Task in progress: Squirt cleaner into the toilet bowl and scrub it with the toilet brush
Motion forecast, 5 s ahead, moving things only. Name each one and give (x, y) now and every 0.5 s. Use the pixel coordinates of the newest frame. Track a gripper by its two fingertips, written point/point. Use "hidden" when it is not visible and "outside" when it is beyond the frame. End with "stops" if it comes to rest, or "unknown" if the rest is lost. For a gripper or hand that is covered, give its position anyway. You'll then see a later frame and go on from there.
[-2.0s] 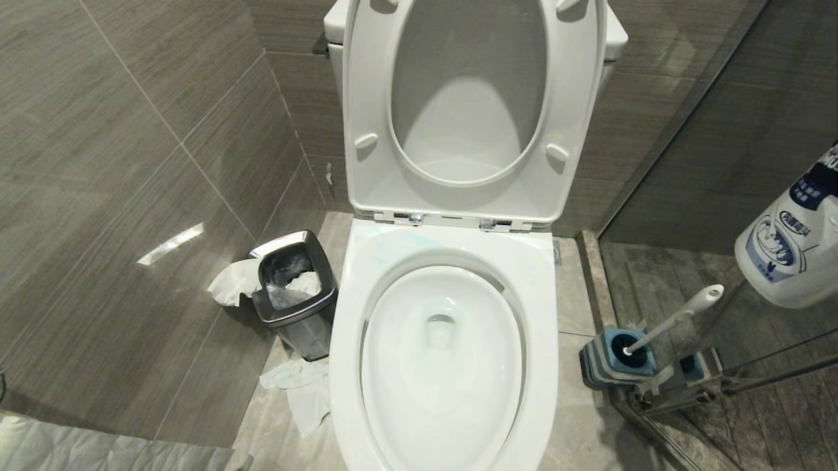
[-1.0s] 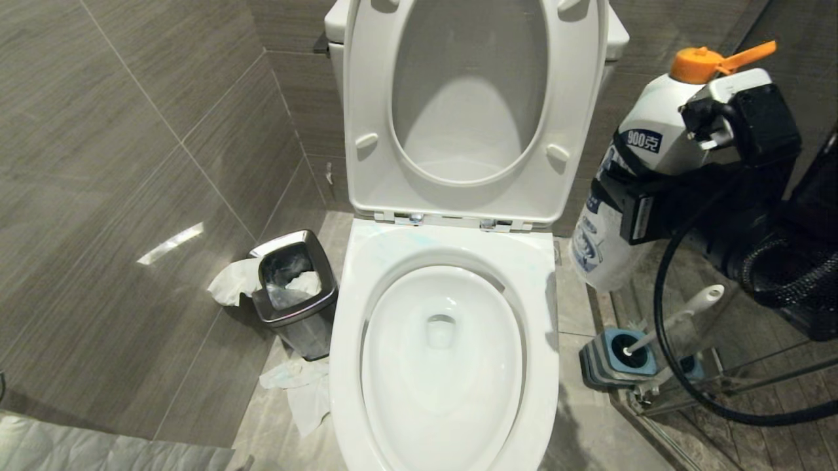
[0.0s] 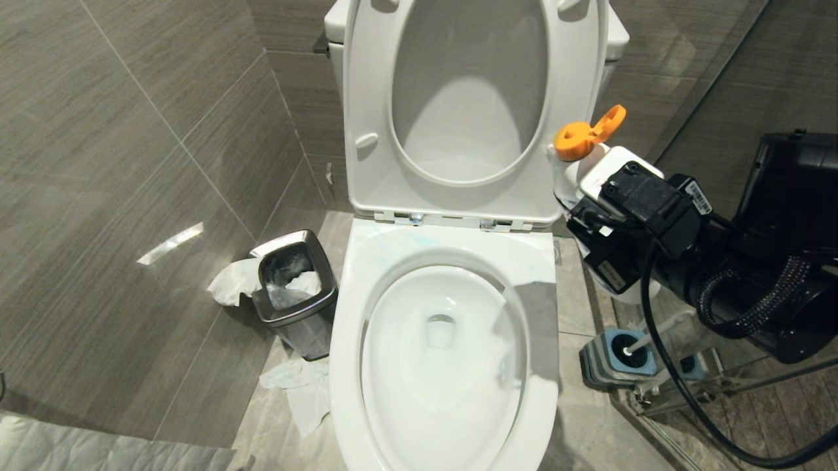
white cleaner bottle with orange cap: (610, 216) (609, 217) (608, 216) (614, 210) (618, 190) (623, 171) (627, 153) (633, 135) (621, 126) (589, 122) (567, 124)
robot's right gripper: (575, 219)/(609, 188) (576, 216)/(603, 177) (586, 224)/(605, 182) (592, 220)/(603, 178) (598, 200)/(602, 157) (605, 186)/(600, 144) (616, 178)/(604, 138) (626, 162)/(610, 122) (608, 152)/(591, 113) (577, 148)/(563, 107) (558, 144)/(548, 101)

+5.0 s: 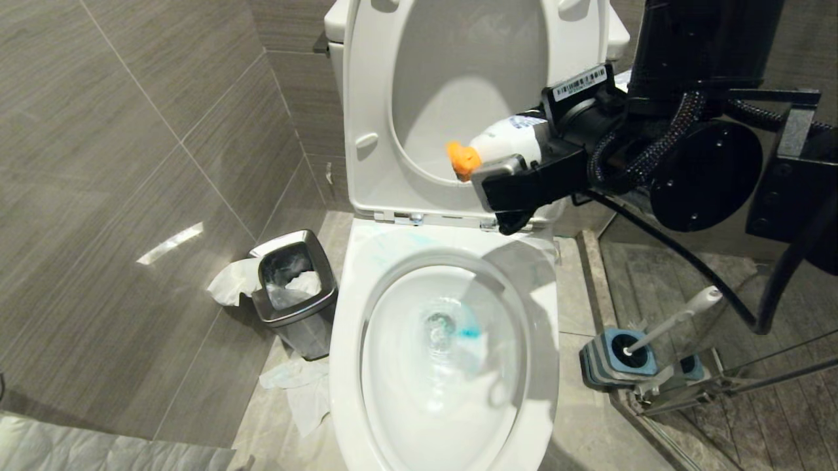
white cleaner bottle with orange cap: (567, 124) (555, 156) (547, 178) (586, 187) (625, 197) (667, 200) (714, 192) (699, 203) (654, 219) (615, 229) (583, 235)
robot's right gripper: (558, 144)/(548, 101) (534, 174)/(543, 129) (523, 185)/(544, 145) (508, 210)/(537, 180) (554, 181)/(591, 161) (653, 214)/(694, 200) (698, 194)/(742, 187) (686, 191)/(726, 188) (626, 222)/(655, 217) (599, 223)/(624, 217) (572, 223)/(596, 218)

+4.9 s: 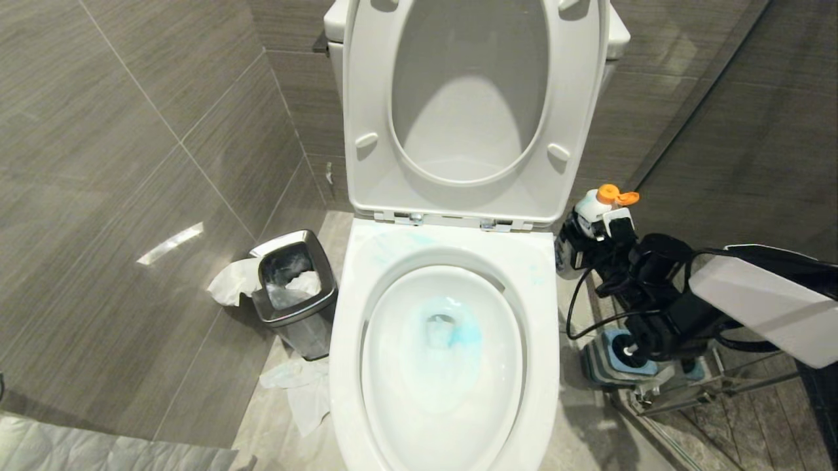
white cleaner bottle with orange cap: (584, 234) (574, 239) (570, 245) (567, 245) hidden hidden hidden hidden hidden hidden hidden
toilet brush with white handle: (665, 326) hidden (703, 305) (716, 299) (731, 293) (741, 289) stops
robot's right gripper: (574, 225)/(597, 220) (559, 231)/(582, 227) (550, 236)/(571, 234) (548, 230)/(570, 228) (547, 226)/(568, 224) (547, 221)/(569, 219) (548, 220)/(569, 218) (548, 220)/(569, 219) (547, 220)/(569, 218) (539, 219)/(574, 215) (540, 230)/(583, 226)

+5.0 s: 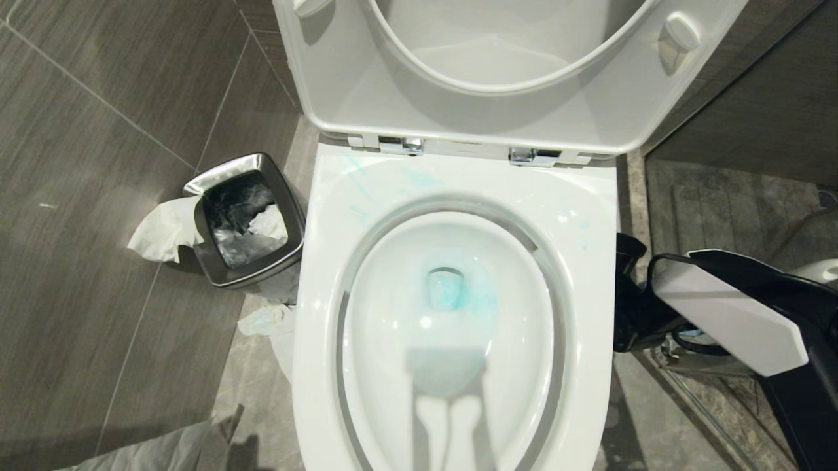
robot's right gripper: (540, 230)/(583, 226) (555, 255)/(606, 250) (620, 254)/(636, 253) (691, 254)/(693, 254) (797, 239)/(799, 239) outside outside outside outside outside (783, 398)/outside

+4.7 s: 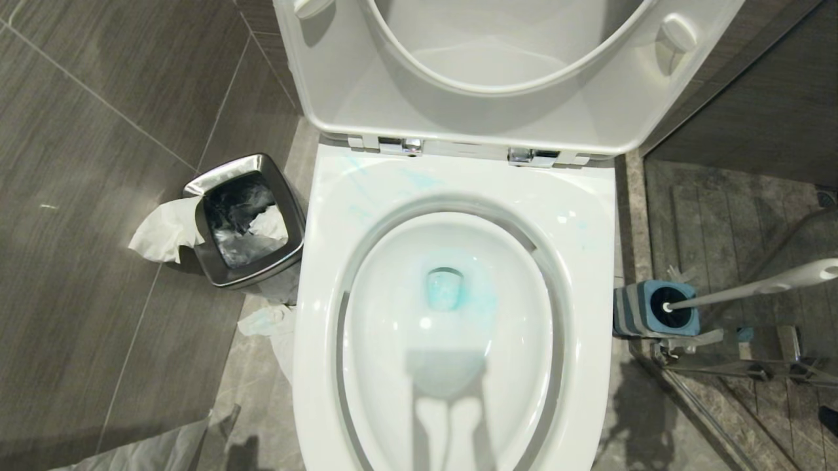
robot's right gripper: (829, 414)/outside (769, 384)/outside (757, 363)/outside (741, 332)/(821, 337) (724, 323)/(798, 319) (725, 317)/(800, 315) (726, 299)/(801, 299) (721, 293)/(794, 292) (734, 288)/(779, 288) (750, 280)/(760, 280) (758, 271)/(768, 271)

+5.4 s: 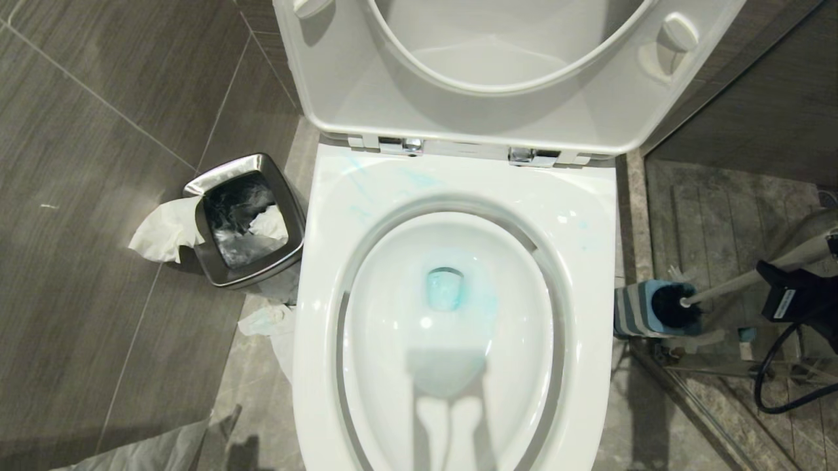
toilet brush with white handle: (752, 277) (756, 272) (761, 262) (769, 249) (775, 250) (781, 251) (793, 274) (805, 298) (811, 311) (796, 293) (782, 275)
robot's right gripper: (768, 269)/(779, 269) (777, 257)/(788, 257) (789, 240)/(800, 239) (811, 223)/(823, 222) (828, 204)/outside outside outside outside outside outside outside

